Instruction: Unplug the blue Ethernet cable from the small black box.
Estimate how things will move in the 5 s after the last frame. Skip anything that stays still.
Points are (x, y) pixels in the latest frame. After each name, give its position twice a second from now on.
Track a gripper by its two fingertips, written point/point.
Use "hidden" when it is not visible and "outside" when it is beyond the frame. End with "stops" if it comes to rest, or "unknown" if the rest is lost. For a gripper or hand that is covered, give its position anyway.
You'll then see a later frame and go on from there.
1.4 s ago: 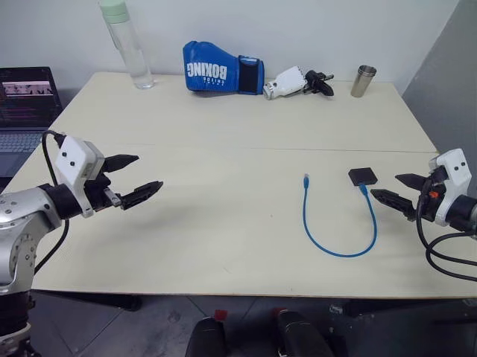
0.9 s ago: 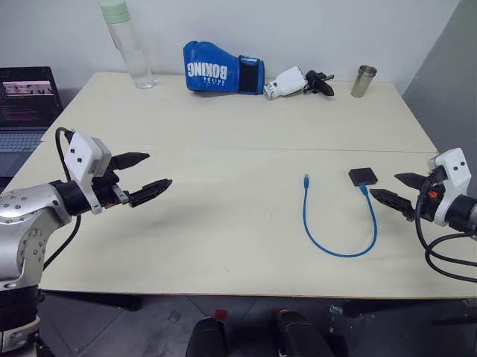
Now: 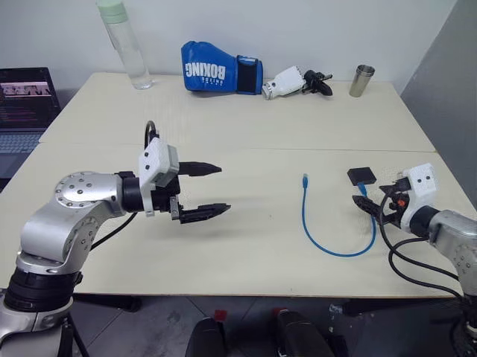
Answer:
small black box: (362, 176) (363, 177) (364, 177) (312, 171) (243, 158) (225, 164) (226, 165) (231, 166) (237, 181) stops
blue Ethernet cable: (339, 220) (340, 220) (341, 220) (327, 212) (305, 196) (297, 196) (298, 196) (300, 198) (305, 206) stops
left gripper: (222, 170)/(231, 206) (224, 170)/(232, 206) (224, 170)/(231, 206) (223, 163)/(232, 195) (222, 156)/(232, 180) (226, 153)/(235, 171) (231, 160)/(233, 166) (235, 162)/(238, 168) (239, 175)/(242, 187) stops
right gripper: (379, 187)/(352, 196) (372, 187)/(354, 194) (370, 187)/(362, 192) (324, 179)/(320, 180) (262, 162)/(261, 158) (245, 168)/(244, 162) (246, 171)/(245, 163) (251, 187)/(249, 167) (258, 175)/(256, 187) (255, 180)/(252, 197) (252, 181)/(249, 198)

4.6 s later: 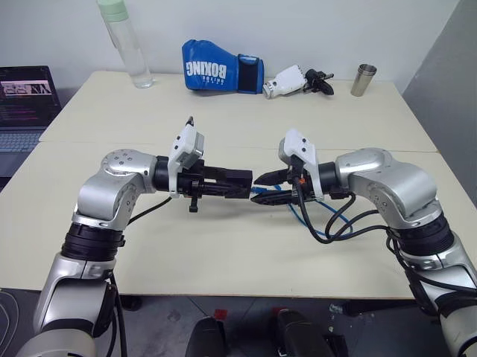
small black box: (238, 184) (238, 184) (238, 187) (238, 194) (236, 197) (228, 191) (214, 182) (182, 161) (163, 161) stops
blue Ethernet cable: (306, 209) (305, 209) (304, 212) (306, 214) (312, 215) (319, 212) (323, 209) stops
left gripper: (240, 176)/(244, 190) (240, 177)/(244, 190) (240, 180)/(243, 192) (241, 186)/(243, 199) (240, 189)/(241, 201) (232, 184)/(233, 197) (217, 176)/(218, 188) (183, 154)/(189, 163) (159, 153)/(169, 159) (148, 156)/(174, 162) (130, 160)/(158, 175)
right gripper: (253, 182)/(250, 199) (252, 183)/(249, 198) (252, 189)/(249, 199) (255, 195)/(252, 203) (269, 197)/(266, 205) (295, 182)/(288, 198) (304, 164)/(293, 188) (260, 156)/(250, 184) (249, 152)/(237, 178) (249, 151)/(236, 177) (273, 168)/(262, 195)

